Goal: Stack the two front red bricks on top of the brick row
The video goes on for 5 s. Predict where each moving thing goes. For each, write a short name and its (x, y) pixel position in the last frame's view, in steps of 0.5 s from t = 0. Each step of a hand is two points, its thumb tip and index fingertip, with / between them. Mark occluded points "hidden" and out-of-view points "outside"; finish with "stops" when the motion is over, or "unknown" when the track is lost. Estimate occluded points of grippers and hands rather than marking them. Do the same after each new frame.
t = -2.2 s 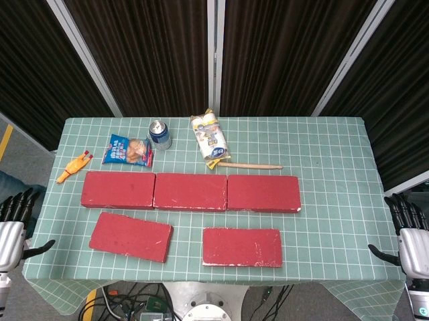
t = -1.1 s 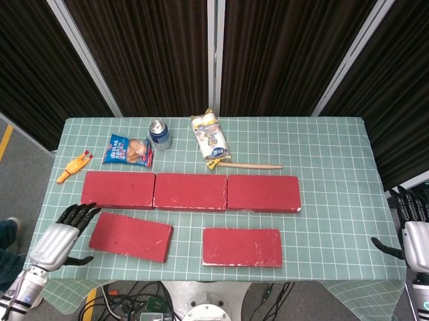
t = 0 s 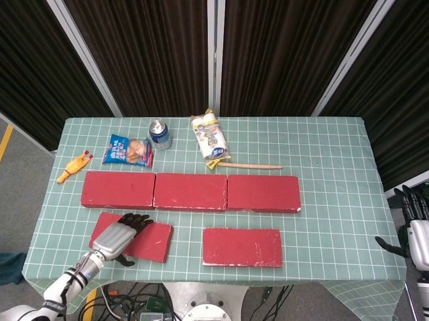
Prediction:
red brick: (131, 237) (131, 237) (131, 237) (132, 237) (131, 227) (133, 204) (139, 192) (145, 189) (149, 188) stops
left hand: (134, 263)/(153, 221) (135, 260)/(153, 219) (135, 258)/(152, 218) (135, 258)/(151, 218) (134, 249)/(150, 207) (137, 225)/(150, 184) (144, 211)/(155, 171) (151, 207)/(162, 168) (156, 205)/(166, 167) stops
right hand: (375, 237)/(395, 189) (376, 238)/(396, 190) (377, 238)/(397, 190) (378, 239)/(398, 191) (381, 238)/(403, 190) (386, 236)/(410, 187) (388, 236)/(414, 187) stops

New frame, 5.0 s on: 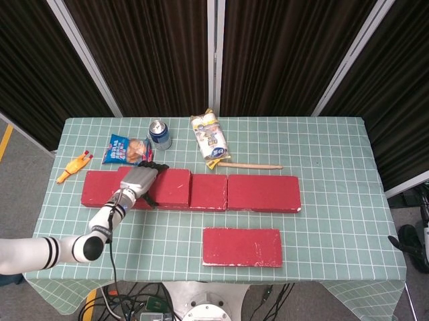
red brick: (242, 247) (242, 247) (242, 247) (242, 247) (242, 247) (242, 247) (242, 247) (242, 247) (242, 246) (241, 240) (245, 210)
left hand: (158, 205)/(168, 167) (159, 205)/(169, 167) (160, 205)/(170, 165) (147, 203)/(155, 160) (95, 208)/(93, 159) (52, 239)/(38, 190) (48, 243)/(33, 195) (45, 244)/(28, 195) stops
right hand: (388, 237)/(415, 187) (389, 237)/(415, 187) (389, 237)/(416, 187) (383, 237)/(406, 187) (344, 244)/(348, 193) (289, 262)/(271, 216) (265, 273)/(242, 231) (255, 269)/(234, 227) (251, 268)/(232, 225) (250, 261)/(234, 217) (255, 232)/(239, 187)

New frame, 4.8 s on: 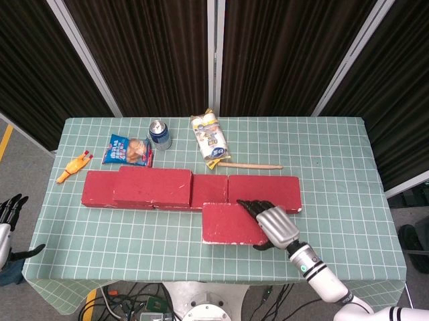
red brick: (243, 224) (247, 192) (237, 186) (232, 188) (230, 188) stops
right hand: (253, 246)/(237, 201) (257, 212)/(240, 168) (247, 205)/(229, 163) (242, 207)/(225, 166) (239, 207)/(223, 166) (238, 207)/(222, 167) (237, 208)/(222, 167) (237, 208)/(222, 167) (237, 208)/(221, 167) (236, 209)/(220, 168) (246, 206)/(231, 162)

